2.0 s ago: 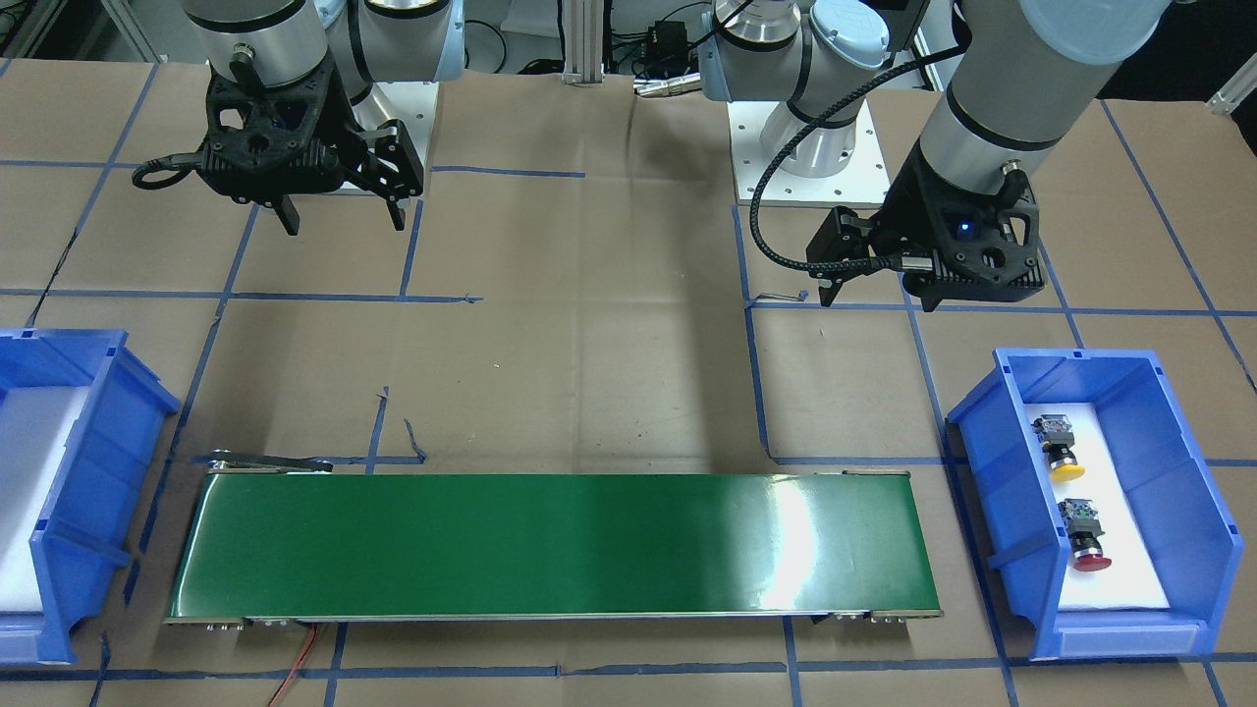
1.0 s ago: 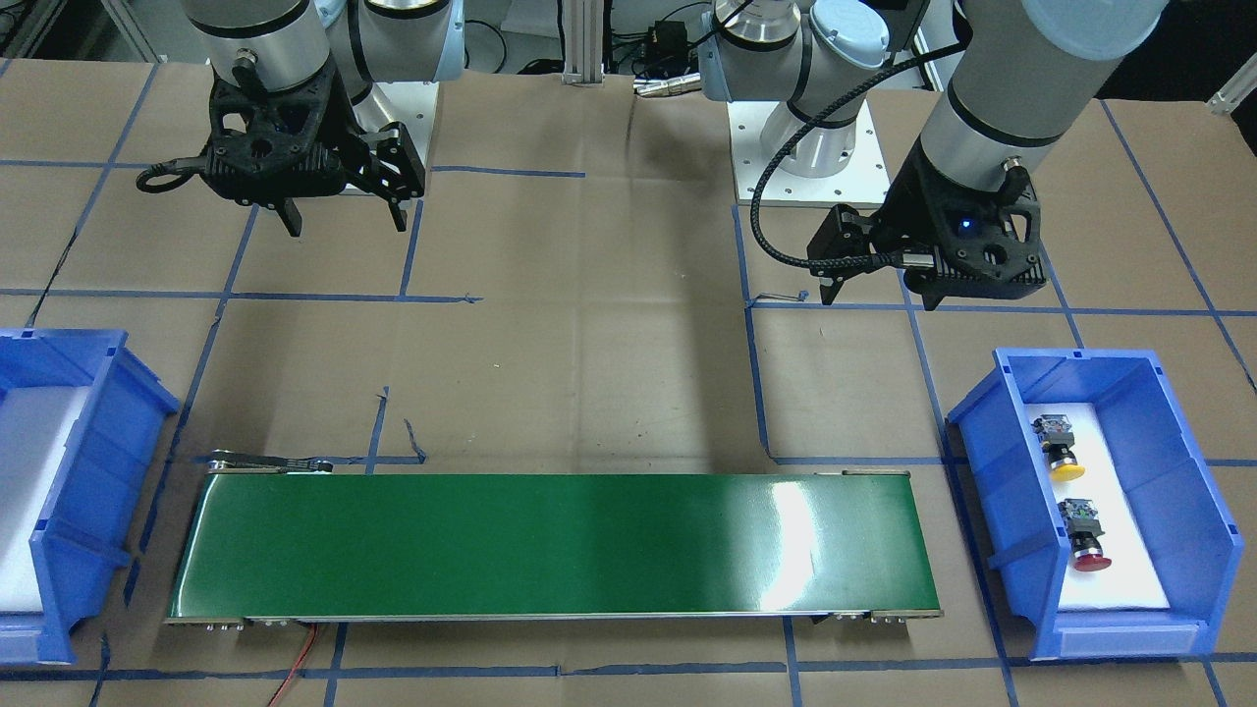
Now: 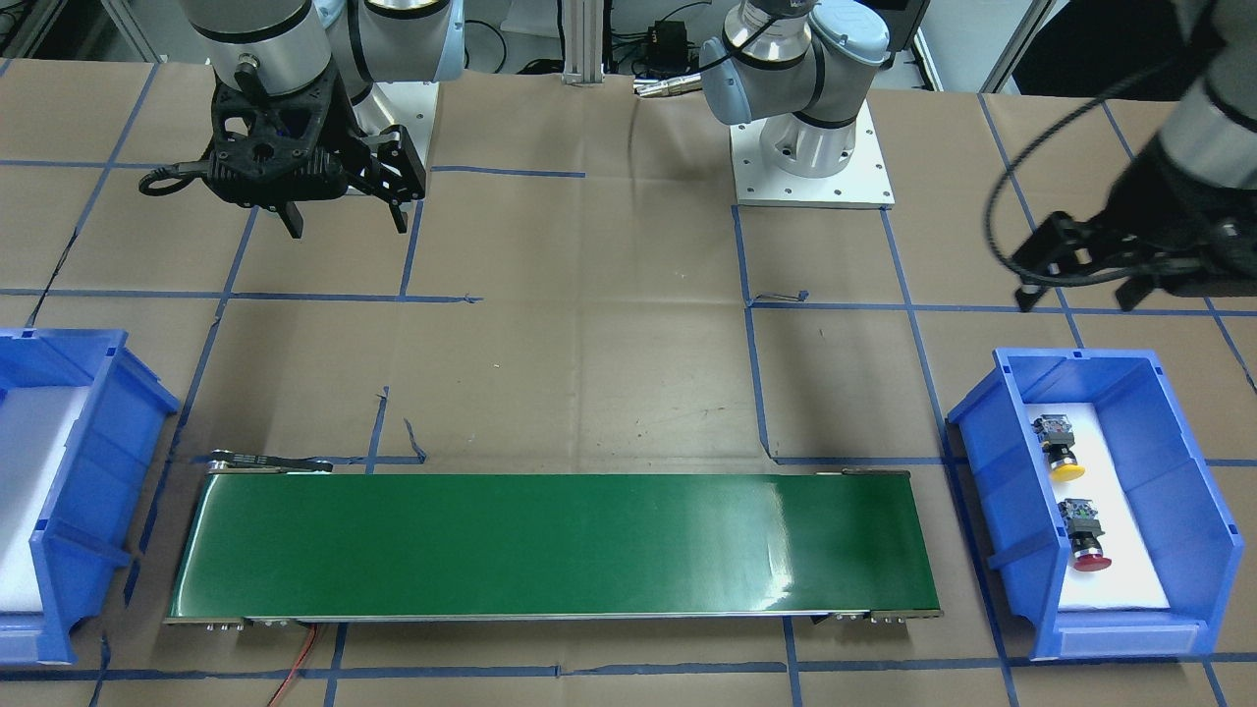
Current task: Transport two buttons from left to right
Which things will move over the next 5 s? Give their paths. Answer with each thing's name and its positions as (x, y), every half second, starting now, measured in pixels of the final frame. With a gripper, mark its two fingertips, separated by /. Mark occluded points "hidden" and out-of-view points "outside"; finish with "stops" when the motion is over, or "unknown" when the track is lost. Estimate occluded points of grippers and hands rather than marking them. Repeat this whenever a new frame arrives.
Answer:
robot's left gripper: (1115, 305)/(1023, 306) (1224, 291)/(1140, 290) (1229, 327)/(1148, 322) (1189, 380)/(1113, 377) (1144, 418)/(1071, 416) (1111, 437)/(1041, 432) (1112, 445)/(1042, 440) (1092, 449)/(1025, 445) (1074, 448)/(1009, 445) (1075, 450)/(1016, 447) (1063, 452)/(1031, 451)

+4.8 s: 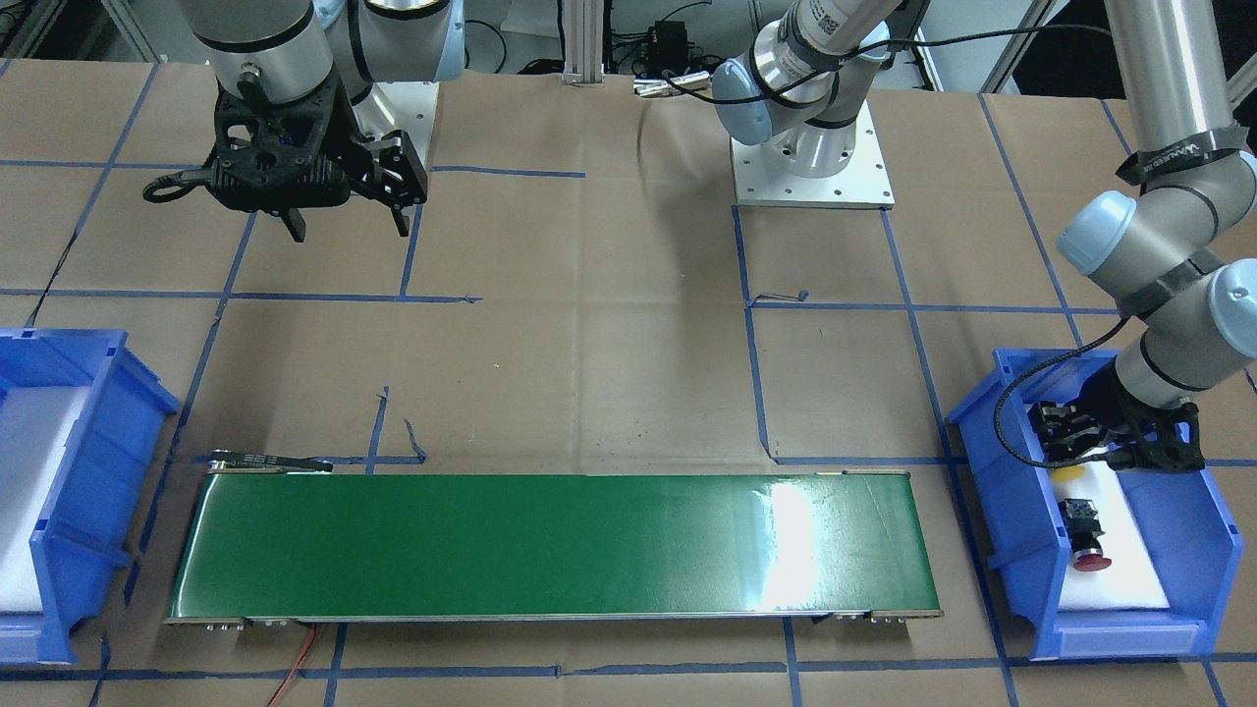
yellow push button: (1059, 446) (1098, 427) (1138, 408) (1178, 389) (1148, 398) (1079, 426) (975, 473) (870, 520) (825, 538) (816, 538) (807, 538)
robot's left gripper: (1072, 451)/(1024, 449) (1070, 449)/(1041, 449) (1105, 436)/(1076, 437) (1170, 401)/(1137, 402) (1193, 373)/(1154, 372) (1048, 442)/(1006, 440) (925, 496)/(886, 493) (856, 531)/(820, 527) (846, 539)/(812, 534) (847, 541)/(809, 537) (892, 530)/(812, 524)

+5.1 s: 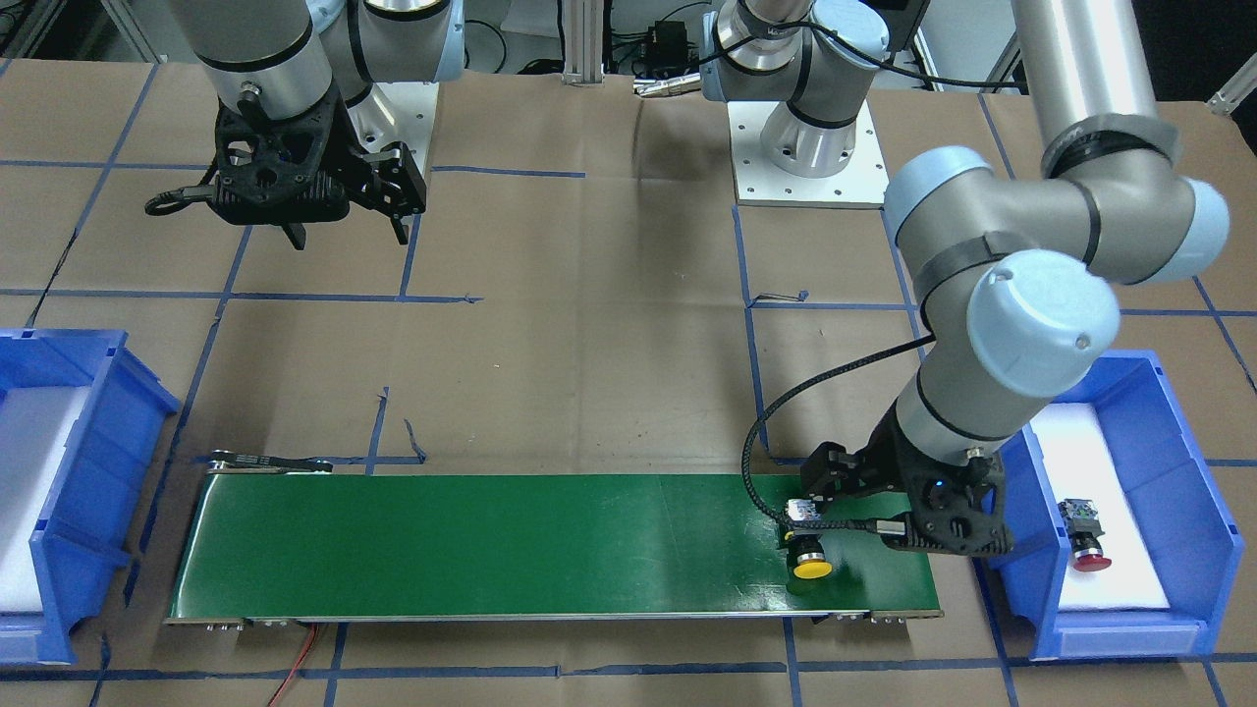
yellow push button: (805, 538) (786, 538) (766, 538) (745, 538) (724, 539) (703, 540) (683, 540) (662, 540) (641, 540) (620, 540) (598, 540)
red push button: (1082, 534) (1082, 534) (1082, 534) (1082, 534) (1082, 534) (1082, 534) (1082, 534) (1082, 534) (1082, 534) (1093, 527) (1115, 514)
robot's left gripper: (906, 516)/(820, 509) (997, 442)/(901, 438) (1150, 431)/(1057, 428) (1220, 424)/(1136, 421) (1192, 471)/(1114, 467) (1165, 507)/(1091, 504) (1134, 519)/(1064, 516) (1116, 521)/(1048, 518) (1116, 527)/(1052, 525) (1095, 530)/(1066, 530) (1122, 515)/(1091, 514)

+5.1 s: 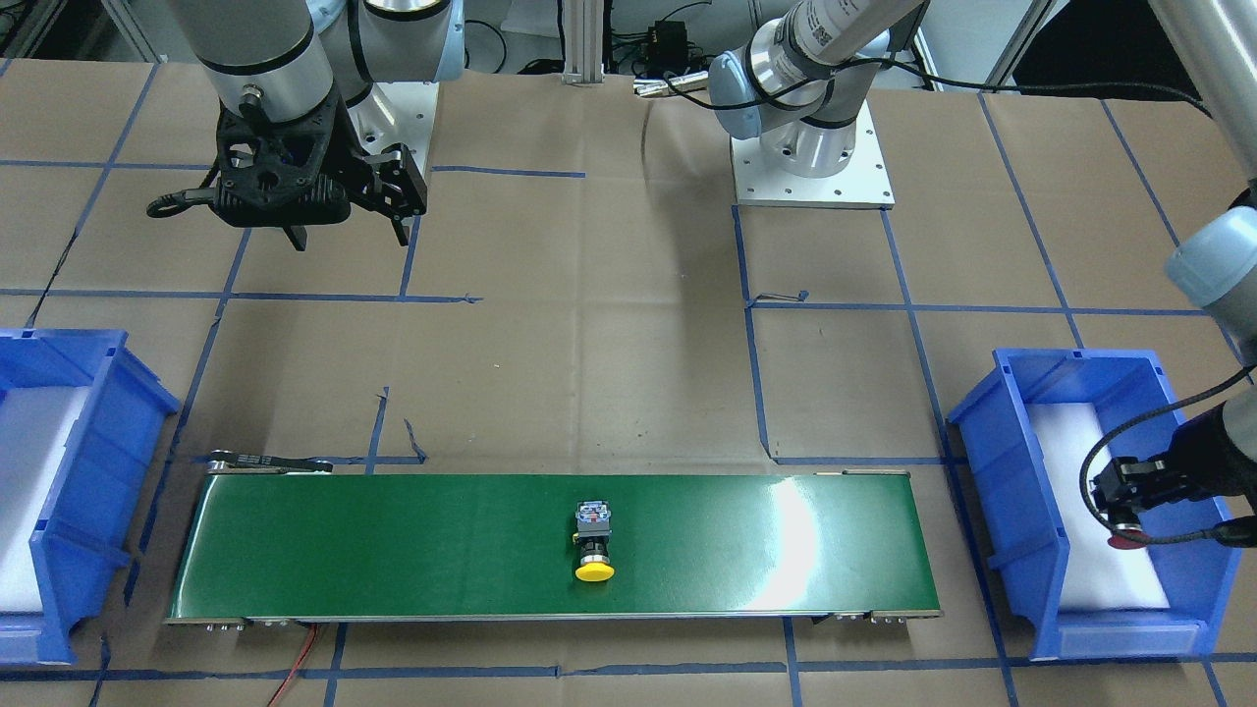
yellow push button: (593, 540) (572, 540) (550, 540) (528, 540) (505, 540) (481, 540) (457, 541) (434, 542) (410, 542) (387, 542) (365, 543)
red push button: (1119, 511) (1095, 489) (1071, 467) (968, 482) (873, 512) (857, 543) (841, 545) (824, 548) (806, 550) (784, 551) (761, 552)
robot's left gripper: (1130, 504)/(1099, 503) (1159, 446)/(1125, 446) (1108, 451)/(1071, 451) (955, 467)/(919, 468) (886, 506)/(853, 507) (877, 536)/(844, 537) (887, 541)/(838, 543) (942, 505)/(860, 510) (981, 414)/(888, 417) (938, 323)/(845, 321) (920, 307)/(829, 306)
robot's right gripper: (403, 242)/(310, 246) (404, 242)/(310, 246) (403, 243)/(310, 246) (403, 242)/(310, 246) (403, 242)/(310, 246) (404, 242)/(310, 246) (405, 277)/(311, 282) (386, 402)/(290, 406) (396, 479)/(308, 483) (407, 518)/(323, 522) (411, 522)/(333, 525)

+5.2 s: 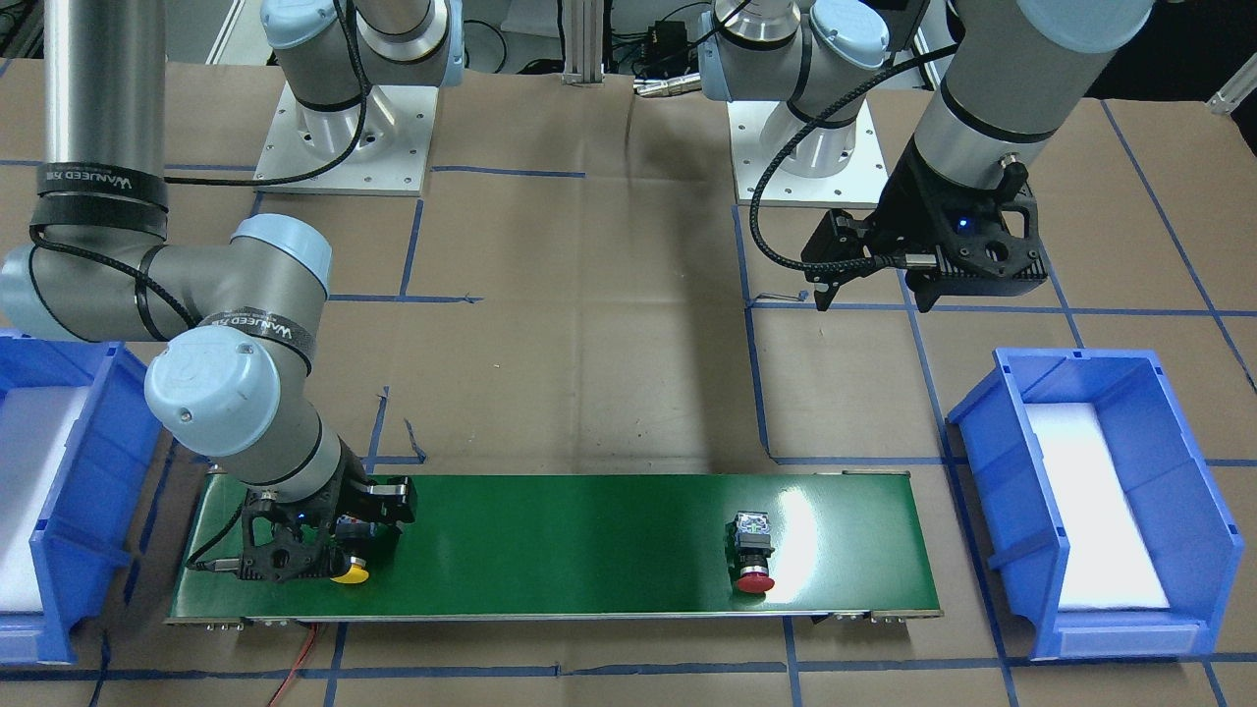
yellow push button: (353, 544) (324, 548) hidden hidden hidden hidden hidden (55, 438) stops
red push button: (750, 552) (729, 552) (707, 552) (684, 552) (663, 553) (643, 554) (619, 554) (596, 554) (574, 554) (552, 554) (529, 554)
robot's right gripper: (402, 523)/(339, 526) (373, 527)/(336, 528) (265, 519)/(223, 517) (12, 446)/outside outside (13, 426)/outside (66, 425)/(31, 433) (78, 420)/(44, 427) (76, 414)/(3, 428) outside outside

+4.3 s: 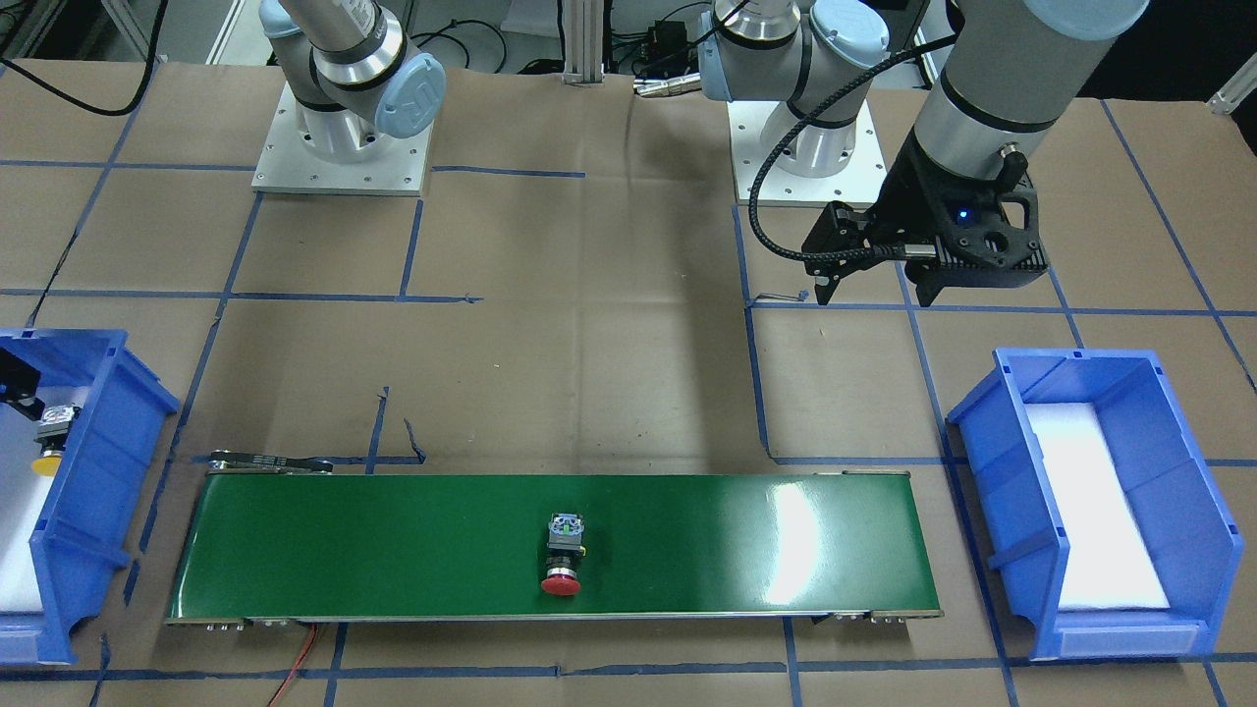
red push button: (564, 554) (541, 554) (518, 554) (495, 554) (472, 554) (450, 554) (427, 555) (405, 555) (383, 556) (361, 556) (338, 556)
robot's right gripper: (31, 416)/outside outside (52, 448)/outside (222, 459)/(118, 460) (316, 468)/(216, 471) (367, 508)/(272, 515) (385, 519)/(296, 525) (388, 526)/(302, 531) (390, 545)/(306, 546) (391, 549)/(309, 549) (375, 550)/(295, 548)

